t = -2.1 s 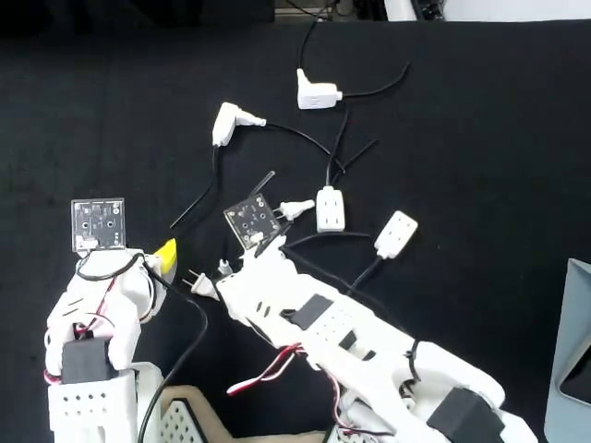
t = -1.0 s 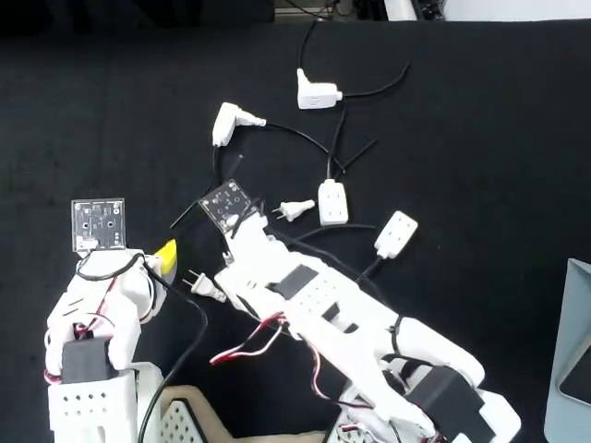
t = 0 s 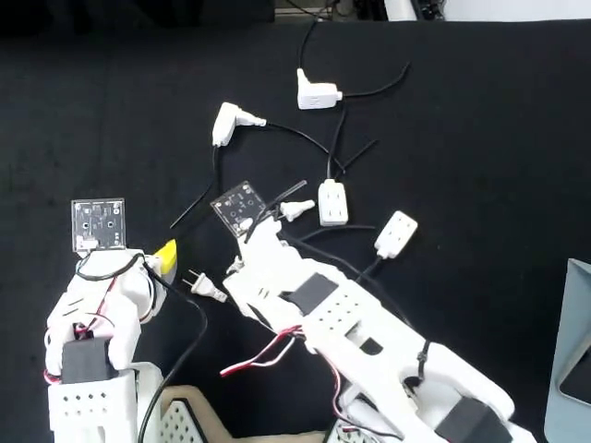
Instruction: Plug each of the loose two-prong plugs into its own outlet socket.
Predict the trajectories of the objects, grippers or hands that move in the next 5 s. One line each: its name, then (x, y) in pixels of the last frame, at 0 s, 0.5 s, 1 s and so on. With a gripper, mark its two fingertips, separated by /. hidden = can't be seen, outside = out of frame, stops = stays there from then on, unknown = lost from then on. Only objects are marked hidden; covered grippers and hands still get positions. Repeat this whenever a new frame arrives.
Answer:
white outlet socket with black cord: hidden hidden hidden hidden (247, 273) (247, 273) (247, 273) (247, 270) (248, 252) (248, 231) hidden
left gripper: (175, 239)/(118, 242) (172, 239)/(115, 242) (171, 238)/(115, 241) (171, 238)/(115, 241) (171, 240)/(118, 242) (209, 280)/(159, 264) (242, 305)/(197, 275) (251, 294)/(216, 265) (250, 273)/(227, 249) (247, 231)/(224, 210) (240, 175)/(216, 157)
right gripper: (232, 276)/(246, 263) (228, 276)/(242, 263) (229, 277)/(243, 264) (229, 277)/(244, 263) (234, 271)/(259, 250) (272, 258)/(303, 239) (320, 242)/(353, 230) (357, 231)/(391, 226) (370, 230)/(405, 227) (376, 229)/(410, 227) (377, 229)/(411, 227)

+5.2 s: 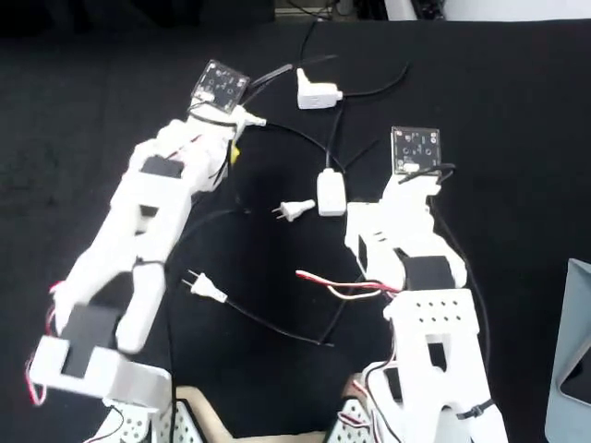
white outlet socket with black cord: (331, 193) (331, 193) (331, 193) (331, 193) hidden hidden (322, 131) hidden hidden hidden hidden
left gripper: (237, 152)/(212, 137) (237, 177)/(194, 161) (219, 200)/(163, 187) (193, 230)/(135, 223) (187, 237)/(129, 234) stops
right gripper: (378, 229)/(412, 227) (375, 221)/(410, 219) (371, 209)/(408, 207) (327, 195)/(365, 194) (329, 183)/(362, 183) (341, 172)/(368, 172) (319, 149)/(345, 141) (266, 187)/(287, 171) (237, 231)/(252, 209) (246, 249)/(259, 225) (265, 241)/(284, 221)

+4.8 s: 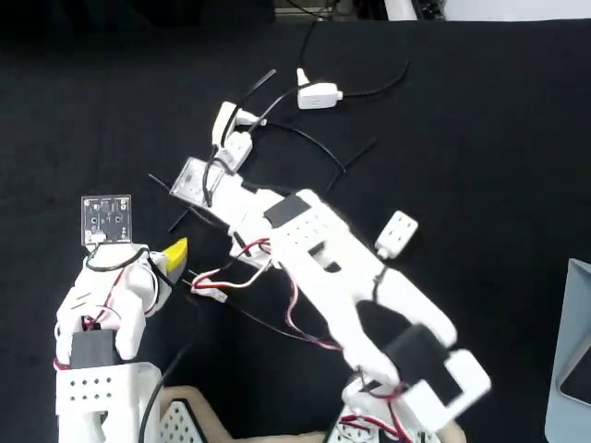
white outlet socket with black cord: hidden (254, 237) (254, 237) (254, 238) (254, 238) (253, 230) (239, 231) (224, 232) stops
white two-prong plug with black cord: (206, 287) (206, 287) (206, 287) (206, 287) (206, 287) (206, 277) (216, 287) (228, 299) stops
left gripper: (187, 238)/(127, 238) (184, 244)/(131, 236) (191, 244)/(147, 228) (204, 241)/(172, 217) (218, 238)/(197, 205) (210, 241)/(203, 223) (210, 249)/(203, 236) (212, 257)/(202, 249) (200, 258)/(190, 252) (198, 269)/(187, 262) (188, 269)/(178, 264)
right gripper: (248, 248)/(260, 225) (292, 229)/(320, 216) (317, 220)/(350, 212) (329, 217)/(361, 211) (341, 215)/(373, 211) (344, 214)/(375, 210) (344, 215)/(375, 211) (344, 216)/(375, 212) (336, 215)/(367, 218) (300, 203)/(328, 217) (290, 198)/(310, 220)

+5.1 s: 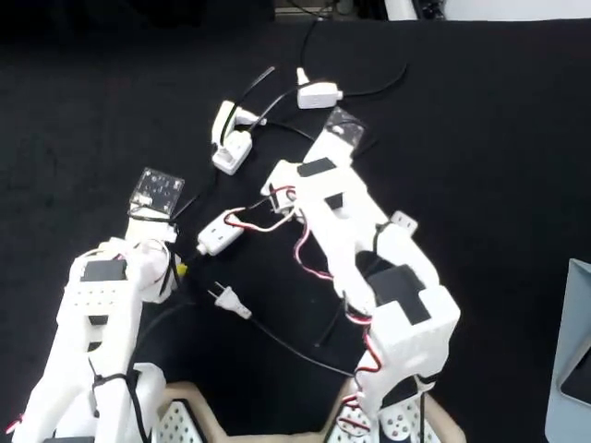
white two-prong plug with black cord: (295, 209) (291, 209) (297, 205) (322, 231) (332, 245) (332, 253) (327, 248) (321, 241) (312, 226) (302, 210) (321, 196)
left gripper: (186, 269)/(175, 264) (186, 269)/(175, 264) (186, 269)/(175, 264) (186, 269)/(175, 264) (186, 270)/(175, 265) (186, 273)/(175, 266) (187, 273)/(175, 267) (187, 273)/(175, 267) (186, 258)/(165, 252) (185, 240)/(151, 234) (185, 234)/(146, 228)
right gripper: (289, 197)/(307, 221) (291, 201)/(299, 217) (295, 197)/(305, 212) (317, 224)/(331, 232) (326, 239)/(341, 244) (325, 248)/(341, 251) (320, 244)/(336, 246) (313, 238)/(329, 237) (302, 224)/(319, 220) (290, 208)/(308, 201) (306, 191)/(326, 184)

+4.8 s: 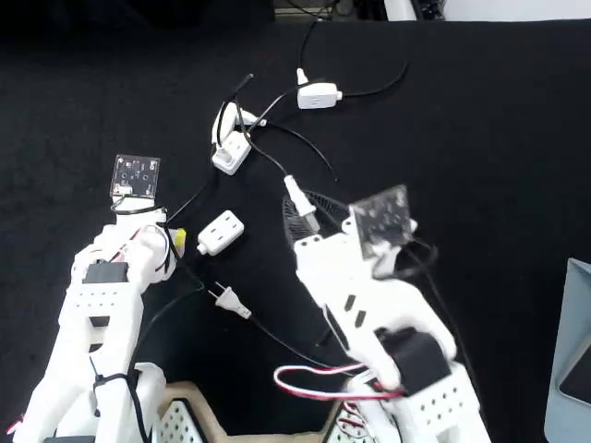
white two-prong plug with black cord: (302, 202) (335, 190) (308, 201) (276, 231) (252, 257) (255, 260) (250, 257) (234, 257) (235, 258) (230, 230) (235, 219)
left gripper: (185, 233)/(146, 227) (189, 235)/(149, 228) (206, 224)/(165, 218) (220, 205)/(177, 198) (240, 198)/(194, 187) (242, 210)/(197, 197) (209, 207)/(165, 202) (207, 207)/(164, 205) (218, 217)/(176, 206) (144, 195)/(102, 207) (139, 195)/(97, 208)
right gripper: (287, 198)/(307, 191) (320, 184)/(341, 177) (293, 195)/(313, 187) (260, 229)/(278, 215) (236, 257)/(253, 239) (238, 258)/(255, 241) (231, 253)/(250, 240) (219, 256)/(239, 243) (221, 257)/(241, 244) (220, 235)/(237, 222) (226, 226)/(243, 213)

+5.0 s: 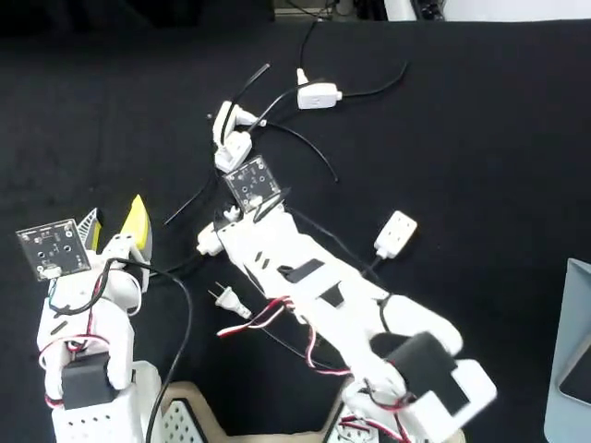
white two-prong plug with black cord: (235, 219) (235, 213) (232, 209) (231, 211) hidden hidden hidden (288, 264) (279, 260) (244, 253) (217, 250)
left gripper: (139, 195)/(97, 208) (139, 195)/(97, 208) (139, 195)/(97, 208) (139, 195)/(97, 208) (139, 197)/(97, 209) (139, 197)/(97, 209) (139, 197)/(97, 209) (139, 197)/(97, 209) (139, 197)/(97, 209) (138, 195)/(98, 209) (171, 195)/(130, 204)
right gripper: (226, 226)/(243, 213) (227, 221)/(244, 209) (225, 218)/(241, 205) (229, 223)/(243, 210) (245, 243)/(259, 230) (273, 262)/(286, 250) (278, 265)/(291, 253) (281, 268)/(295, 257) (272, 264)/(287, 253) (236, 259)/(252, 245) (208, 258)/(225, 242)

